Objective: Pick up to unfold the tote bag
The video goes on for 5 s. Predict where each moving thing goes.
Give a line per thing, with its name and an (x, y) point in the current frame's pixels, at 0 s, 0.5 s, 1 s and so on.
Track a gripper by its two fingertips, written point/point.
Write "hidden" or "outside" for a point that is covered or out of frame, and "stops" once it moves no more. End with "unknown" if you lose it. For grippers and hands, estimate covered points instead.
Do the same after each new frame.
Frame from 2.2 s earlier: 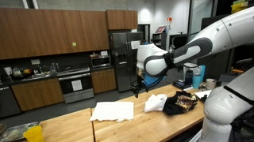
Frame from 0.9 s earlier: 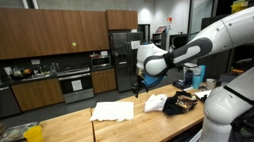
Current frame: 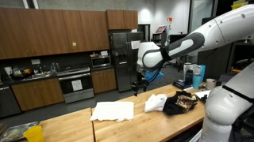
gripper: (144, 92)/(136, 96) (146, 88)/(139, 88) (138, 96)/(132, 100) (127, 100)/(120, 105) (128, 101)/(120, 106) (127, 97)/(119, 103) (126, 96)/(119, 101) (124, 98)/(117, 102) (124, 98)/(117, 102) (121, 100)/(112, 103) (120, 98)/(112, 100)

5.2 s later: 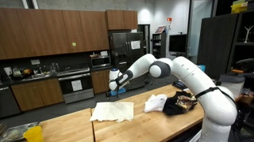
gripper: (117, 97)/(109, 99) (111, 106)/(104, 110) (117, 105)/(113, 112) (121, 102)/(116, 109) (121, 106)/(116, 113) (119, 108)/(116, 110) (118, 108)/(118, 108) (116, 104)/(115, 104) stops

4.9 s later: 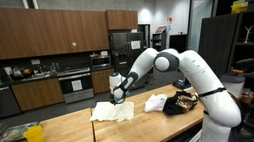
gripper: (117, 103)/(115, 105) (117, 103)/(115, 105) (117, 103)/(115, 105) (117, 103)/(115, 105) (117, 104)/(114, 106) (124, 106)/(119, 112) (121, 106)/(116, 110) (117, 109)/(117, 110) (114, 112)/(114, 112) (113, 113)/(111, 114) (109, 109)/(103, 113)

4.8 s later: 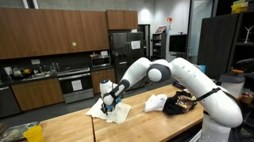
cream canvas tote bag: (110, 112) (110, 112) (110, 112) (110, 112) (110, 111) (111, 109) (112, 104) (111, 99) (113, 100) (116, 100) (121, 96)
gripper: (111, 111)/(107, 114) (105, 106)/(98, 112) (105, 114)/(98, 121) (105, 114)/(102, 120) (103, 116)/(102, 117) (103, 114)/(103, 114) (104, 96)/(104, 97) (108, 86)/(108, 86) (111, 87)/(111, 87) (111, 87)/(111, 87) (119, 83)/(119, 83)

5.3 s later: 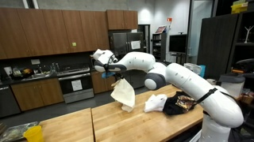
cream canvas tote bag: (123, 94) (124, 94) (126, 91) (136, 85) (127, 89) (117, 94) (107, 99) (105, 99) (101, 105) (98, 106) (96, 110)
gripper: (123, 78)/(123, 78) (125, 77)/(125, 77) (128, 74)/(128, 74) (136, 65)/(135, 65) (127, 70)/(126, 70) (113, 78)/(113, 78) (104, 78)/(104, 78) (103, 79)/(102, 79) (93, 86)/(93, 86) (88, 88)/(87, 88) (84, 97)/(84, 98)

